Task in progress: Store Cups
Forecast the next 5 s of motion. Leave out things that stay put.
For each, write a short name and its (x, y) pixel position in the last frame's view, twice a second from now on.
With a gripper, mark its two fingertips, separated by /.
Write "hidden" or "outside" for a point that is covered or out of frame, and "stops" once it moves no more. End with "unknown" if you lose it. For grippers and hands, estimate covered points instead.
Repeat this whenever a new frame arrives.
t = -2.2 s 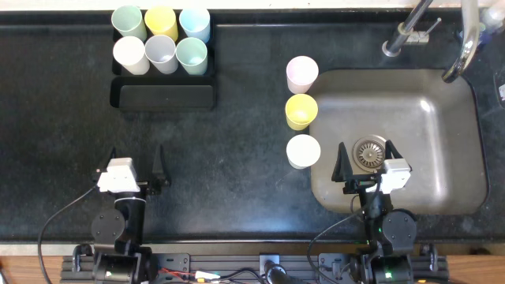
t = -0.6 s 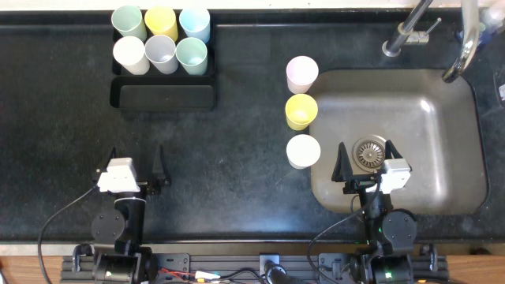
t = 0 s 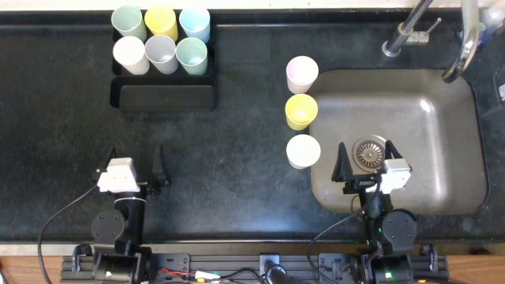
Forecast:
pink cup: (302, 74) (302, 74) (302, 74) (302, 74) (302, 74) (302, 74) (301, 74) (299, 75) (224, 48) (149, 67) (119, 83)
left gripper: (114, 147)/(159, 144) (114, 147)/(159, 144) (114, 147)/(159, 144) (120, 88)/(169, 87) (191, 75)/(233, 75) (262, 62)/(297, 63) (270, 69)/(293, 71) (282, 74)/(287, 75) (205, 49)/(210, 48) (130, 73)/(135, 70) (102, 90)/(107, 87)

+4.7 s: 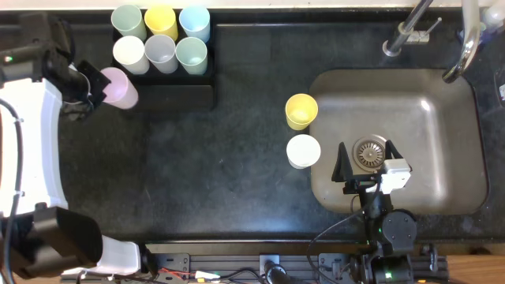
yellow cup: (301, 111) (301, 111) (301, 111) (301, 111) (301, 111) (301, 111) (301, 111) (301, 112) (290, 102) (275, 90) (240, 85)
left gripper: (101, 95)/(106, 92) (103, 88)/(108, 84) (107, 91)/(113, 86) (110, 94)/(118, 88) (139, 80)/(160, 74) (168, 66)/(202, 60) (255, 102)/(288, 102) (277, 116)/(304, 117) (268, 108)/(287, 108) (257, 95)/(266, 94) (224, 91)/(230, 90)

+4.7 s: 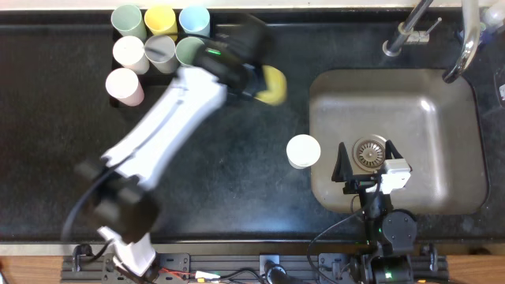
yellow cup: (269, 85) (220, 85) (172, 84) (153, 85) (155, 87) stops
left gripper: (252, 90)/(258, 89) (206, 92)/(211, 90) (159, 95)/(164, 92) (143, 95)/(147, 92) (142, 99)/(152, 92) (133, 103)/(153, 89) (103, 104)/(134, 79) (101, 156)/(143, 150) (107, 153)/(150, 148) (113, 149)/(158, 147) (118, 146)/(164, 146)

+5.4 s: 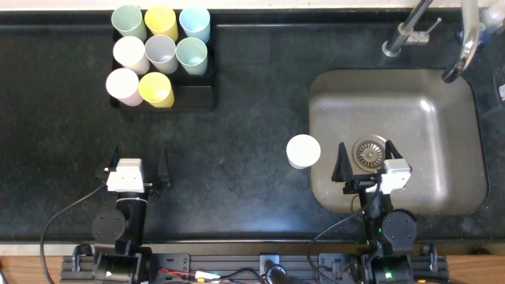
white cup: (303, 151) (303, 151) (303, 151) (303, 151) (303, 151) (303, 151) (298, 136) (240, 42) (197, 53) (194, 73) (198, 84)
right gripper: (342, 142)/(388, 140) (342, 142)/(388, 140) (335, 139)/(380, 137) (314, 129)/(350, 124) (305, 154)/(331, 136) (309, 148)/(317, 142) (307, 132)/(312, 128) (258, 47)/(263, 45) (210, 55)/(215, 52) (204, 72)/(209, 68) (206, 79)/(211, 76)

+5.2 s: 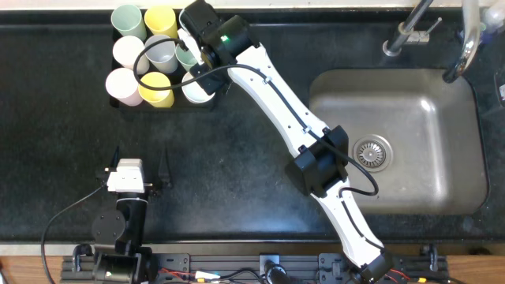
right gripper: (207, 81)/(211, 78) (208, 83)/(213, 80) (207, 86)/(218, 78) (204, 86)/(226, 71) (247, 79)/(278, 66) (347, 76)/(396, 73) (350, 118)/(396, 117) (354, 150)/(398, 152) (362, 144)/(408, 149) (369, 138)/(417, 147) (360, 139)/(408, 143)

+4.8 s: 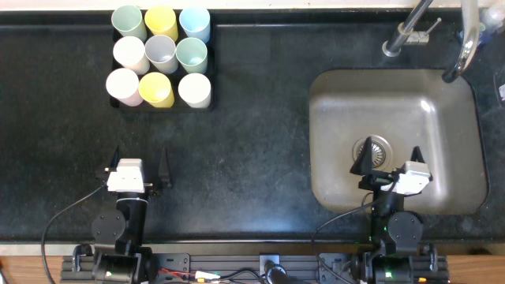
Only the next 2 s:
right gripper: (369, 136)/(417, 146) (355, 140)/(403, 142) stops

